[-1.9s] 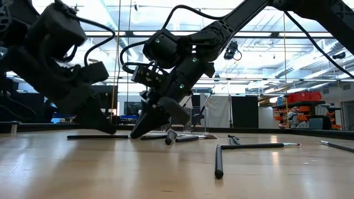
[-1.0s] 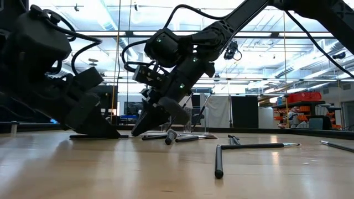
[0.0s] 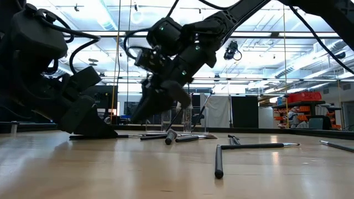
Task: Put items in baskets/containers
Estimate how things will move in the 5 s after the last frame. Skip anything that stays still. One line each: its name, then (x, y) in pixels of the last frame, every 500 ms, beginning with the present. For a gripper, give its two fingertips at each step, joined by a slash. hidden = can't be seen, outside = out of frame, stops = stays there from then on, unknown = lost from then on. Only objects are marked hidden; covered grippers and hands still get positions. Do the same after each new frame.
thin black makeup brush: (106, 137) (102, 135) (104, 131) (117, 130) (140, 117) (168, 75) (177, 85) (167, 95) (163, 109) (162, 116) (162, 116)
robot's left gripper: (106, 144)/(106, 145) (112, 135)/(112, 135) (115, 130)/(115, 130) (115, 130)/(115, 131) (118, 105)/(120, 106) (115, 103)/(116, 104) (105, 122)/(108, 124) (104, 123)/(107, 126) (104, 123)/(107, 126) (115, 112)/(119, 113) (146, 111)/(148, 112)
robot's right gripper: (134, 120)/(132, 118) (124, 136)/(123, 131) (127, 138)/(126, 136) (126, 138)/(126, 137) (160, 122)/(159, 121) (180, 67)/(179, 66) (177, 77)/(176, 77) (172, 86)/(172, 85) (171, 88)/(167, 85) (197, 62)/(196, 60) (226, 55)/(225, 54)

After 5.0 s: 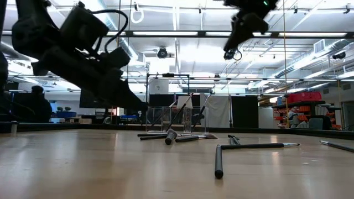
thin black makeup brush: (162, 116) (162, 116) (162, 116) (162, 116) (159, 115) (156, 114) stops
thin black makeup brush: (166, 135) (166, 135) (166, 135) (166, 135) (167, 131) (167, 127) (168, 120) (168, 113) (169, 112) (183, 99) (211, 76)
black brush with wide silver ferrule: (167, 137) (167, 137) (167, 137) (168, 137) (162, 137) (156, 137) stops
robot's left gripper: (145, 110)/(147, 111) (154, 129)/(156, 130) (158, 144)/(161, 145) (162, 140)/(162, 140) (170, 129)/(170, 128) (171, 125)/(171, 125) (174, 116)/(174, 116) (176, 109)/(176, 109) (176, 109)/(176, 108) (165, 117)/(166, 116) (158, 125)/(160, 124)
robot's right gripper: (225, 52)/(224, 51) (217, 48)/(217, 49) (199, 82)/(198, 83) (195, 96)/(193, 96) (185, 131)/(184, 128) (182, 121)/(180, 116) (191, 113)/(188, 110) (190, 113)/(188, 111) (190, 112)/(189, 111) (206, 108)/(206, 108) (218, 56)/(218, 56)

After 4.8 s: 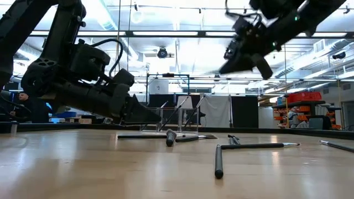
thin black makeup brush: (213, 72) (208, 83) (203, 97) (200, 106) (197, 111) stops
black brush with wide silver ferrule: (154, 137) (154, 137) (154, 137) (154, 137) (154, 137) (154, 137) (154, 137) (154, 137) (156, 134) (159, 127) (159, 125)
robot's left gripper: (159, 122)/(160, 121) (158, 126)/(160, 125) (161, 127)/(163, 126) (160, 131)/(161, 130) (160, 131)/(162, 130) (159, 131)/(161, 130) (157, 140)/(159, 141) (155, 147)/(157, 147) (159, 141)/(160, 141) (168, 126)/(168, 125) (168, 126)/(168, 125)
robot's right gripper: (220, 73)/(220, 72) (217, 73)/(217, 73) (211, 94)/(210, 94) (207, 93)/(205, 91) (208, 72)/(207, 69) (213, 73)/(213, 72) (207, 71)/(207, 72) (182, 107)/(182, 106) (179, 122)/(178, 120) (182, 126)/(181, 124) (180, 120)/(178, 118)

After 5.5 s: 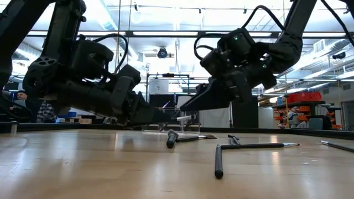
black brush with wide silver ferrule: (160, 121) (160, 114) (160, 115) (160, 115) (186, 113) (199, 110) (200, 108) (195, 109) (187, 109) (183, 109) (174, 80)
robot's left gripper: (169, 121)/(169, 120) (175, 112)/(175, 112) (175, 112)/(175, 112) (174, 114)/(175, 112) (177, 107)/(178, 103) (188, 107)/(187, 104) (192, 98)/(192, 96) (203, 95)/(204, 92) (199, 99)/(201, 97) (198, 102)/(198, 101) (184, 76)/(184, 76)
robot's right gripper: (185, 108)/(181, 109) (186, 112)/(182, 112) (185, 112)/(184, 112) (185, 113)/(185, 113) (199, 109)/(198, 109) (210, 92)/(210, 92) (216, 95)/(216, 95) (214, 94)/(213, 94) (206, 90)/(206, 90) (204, 89)/(202, 88) (225, 83)/(223, 80)

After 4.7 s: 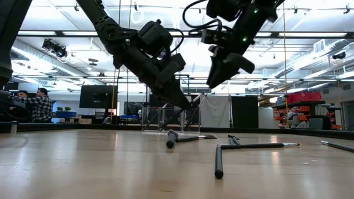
black brush with wide silver ferrule: (182, 110) (169, 60) (165, 83) (161, 105) (159, 114) stops
black brush with small tip: (341, 147) (341, 147) (341, 147) (341, 147) (341, 147) (341, 147) (341, 147) (338, 147) (324, 146) (309, 143) (293, 137)
robot's left gripper: (190, 108)/(190, 108) (176, 55)/(176, 55) (169, 82)/(169, 82) (169, 95)/(169, 95) (165, 104)/(168, 103) (174, 77)/(179, 77) (179, 81)/(183, 80) (180, 84)/(184, 81) (182, 82)/(186, 78) (187, 79)/(190, 74) (239, 96)/(244, 91)
robot's right gripper: (210, 88)/(208, 85) (228, 74)/(226, 72) (223, 69)/(221, 68) (219, 77)/(217, 76) (217, 75)/(216, 75) (225, 98)/(223, 98) (294, 83)/(278, 91) outside/(333, 135) (333, 148)/(314, 144) (327, 151)/(324, 151) (287, 134)/(287, 134)

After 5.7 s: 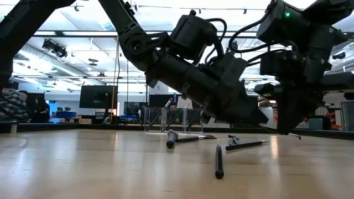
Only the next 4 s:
black brush with small tip: (269, 129) (264, 128) (258, 126) (241, 109) (207, 72) (189, 45) (190, 39) (190, 39) (192, 42)
robot's left gripper: (258, 124)/(266, 120) (256, 126)/(260, 125) (254, 128)/(255, 127) (237, 104)/(237, 104) (191, 72)/(191, 72) (184, 47)/(184, 47) (186, 41)/(186, 40) (186, 41)/(186, 41) (185, 46)/(186, 45)
robot's right gripper: (282, 133)/(281, 133) (277, 131)/(277, 131) (275, 130)/(274, 130) (266, 107)/(262, 107) (261, 59)/(260, 59) (239, 40)/(239, 41) (200, 28)/(199, 35) (198, 26)/(198, 29) (198, 30)/(198, 31)

